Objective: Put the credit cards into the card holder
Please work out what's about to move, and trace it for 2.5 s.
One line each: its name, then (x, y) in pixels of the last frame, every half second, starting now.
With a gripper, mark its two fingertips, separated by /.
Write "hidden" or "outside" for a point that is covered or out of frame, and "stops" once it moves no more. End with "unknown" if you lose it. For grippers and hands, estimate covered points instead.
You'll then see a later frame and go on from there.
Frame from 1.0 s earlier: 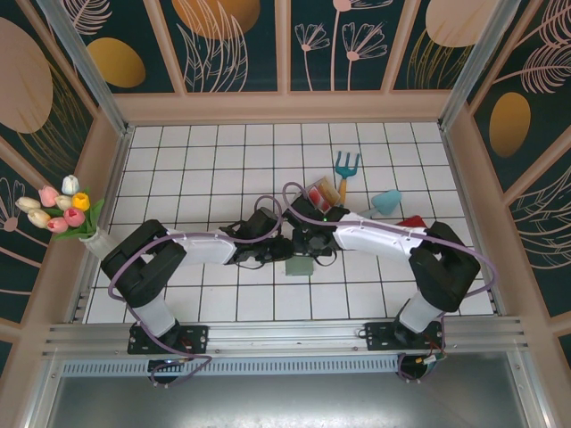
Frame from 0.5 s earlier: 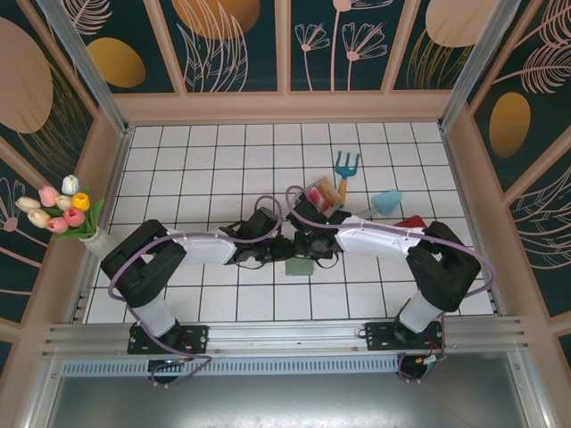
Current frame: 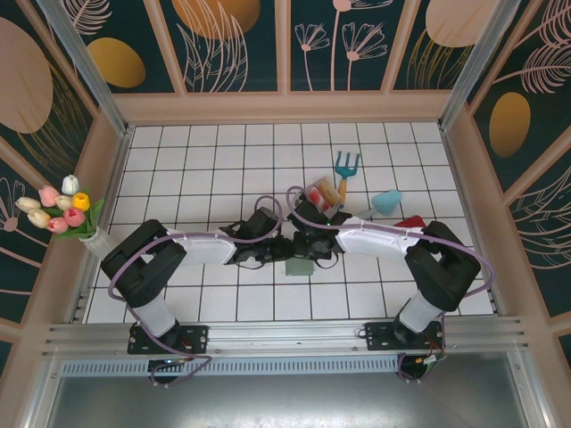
robot's left gripper: (286, 254)/(292, 253) (286, 254)/(292, 253) (286, 254)/(292, 253) (268, 238)/(284, 235) (153, 211)/(185, 198) (151, 206)/(183, 199)
robot's right gripper: (303, 252)/(303, 252) (302, 253)/(303, 253) (303, 255)/(303, 255) (315, 214)/(338, 220) (398, 214)/(429, 225) (385, 195)/(416, 200)

